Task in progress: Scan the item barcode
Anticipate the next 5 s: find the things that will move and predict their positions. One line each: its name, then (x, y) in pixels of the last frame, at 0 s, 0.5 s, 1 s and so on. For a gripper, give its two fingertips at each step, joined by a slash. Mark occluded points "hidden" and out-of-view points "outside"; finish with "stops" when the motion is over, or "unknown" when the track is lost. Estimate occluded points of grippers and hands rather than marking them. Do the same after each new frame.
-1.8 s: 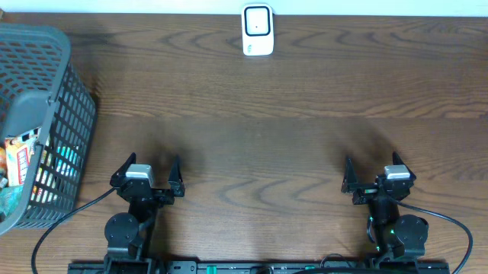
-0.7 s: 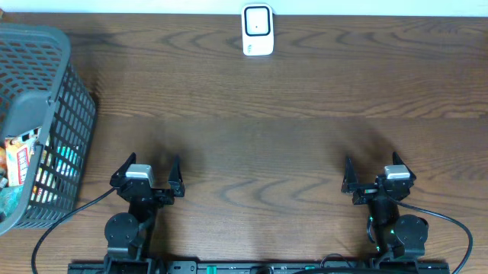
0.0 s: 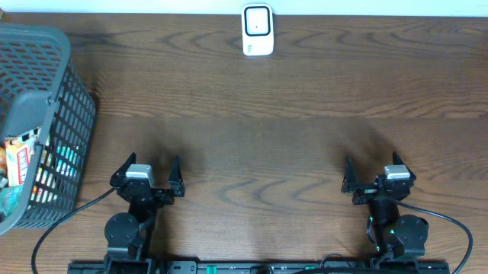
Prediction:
left gripper: (133, 153)/(177, 155) (133, 153)/(177, 155) (133, 153)/(177, 155) (133, 153)/(177, 155) (143, 153)/(185, 157) (149, 148)/(185, 160) (156, 142)/(186, 164) (159, 119)/(199, 132) (137, 62)/(166, 60) outside outside

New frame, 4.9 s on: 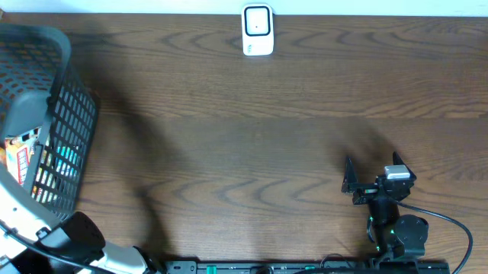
white and yellow snack bag: (30, 164) (30, 164) (30, 164) (30, 164) (30, 162) (29, 155) (14, 127) (34, 55) (174, 51) (248, 88) (274, 107)
left gripper: outside outside (18, 132)/(41, 129) (17, 145)/(39, 142) (20, 147)/(37, 142) (17, 137)/(33, 131) (4, 127)/(15, 130) (6, 63)/(19, 78) (158, 41)/(163, 62) (243, 71)/(244, 87) (242, 78)/(244, 97)

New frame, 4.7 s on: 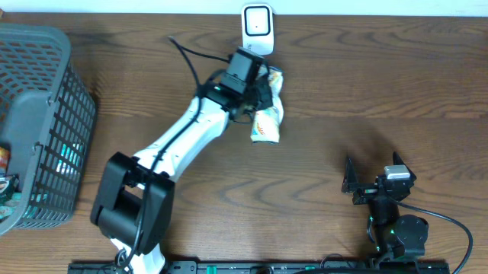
white and yellow snack bag: (268, 105) (279, 109) (291, 112) (302, 116) stops
left gripper: (267, 86)/(268, 100) (226, 73)/(229, 94) (185, 61)/(190, 88) (143, 48)/(152, 82) (93, 88)/(106, 112) (42, 129)/(60, 142) (2, 164)/(23, 168) (3, 178)/(24, 179) (4, 192)/(24, 190) (7, 194)/(22, 192) (9, 195)/(19, 193)

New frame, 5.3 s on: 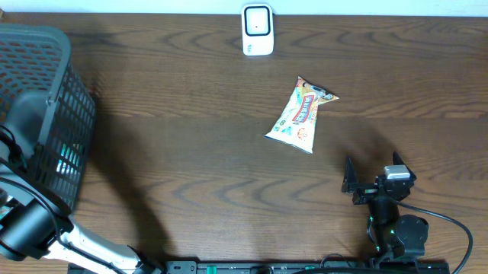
light teal wipes packet: hidden hidden hidden (27, 67) (157, 29) (252, 76) (255, 114) stops
left gripper: (10, 195)/(18, 193) outside outside outside (162, 32)/(165, 47) (252, 76)/(252, 90) (260, 102)/(258, 113) (259, 88)/(255, 112) (142, 51)/(151, 83) (32, 93)/(45, 114) (6, 132)/(19, 144)

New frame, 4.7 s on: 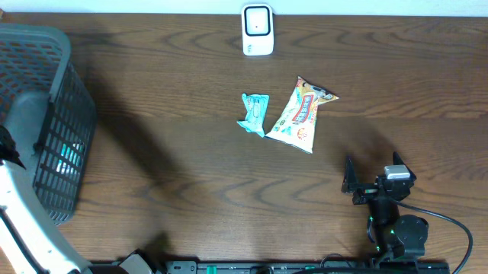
teal and white tissue pack: (66, 159) (66, 159) (66, 159) (66, 159) hidden hidden hidden (69, 27) (232, 65) (266, 108) (271, 114)
left gripper: (0, 129)/(11, 141) (10, 134)/(24, 147) (21, 138)/(37, 153) (25, 139)/(43, 153) (21, 133)/(39, 147) (17, 128)/(34, 140) (16, 89)/(32, 102) (63, 33)/(75, 52) (223, 56)/(225, 75) (262, 97)/(257, 112) (271, 91)/(250, 116)

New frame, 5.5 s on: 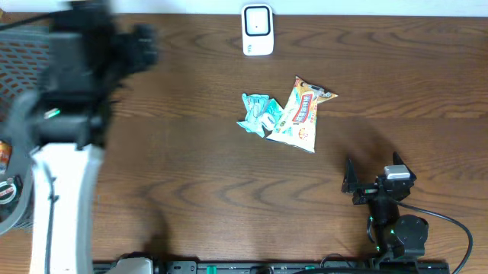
small orange pack: (2, 157) hidden hidden hidden hidden hidden hidden hidden (117, 53) (186, 62) (261, 84)
left gripper: (149, 27)/(154, 59) (0, 90)/(14, 108) (1, 96)/(22, 117) (2, 103)/(30, 126) (0, 129)/(21, 145) (0, 141)/(17, 147) (0, 142)/(13, 145) outside (114, 52)/(120, 68) (180, 56)/(189, 72) (255, 73)/(265, 89)

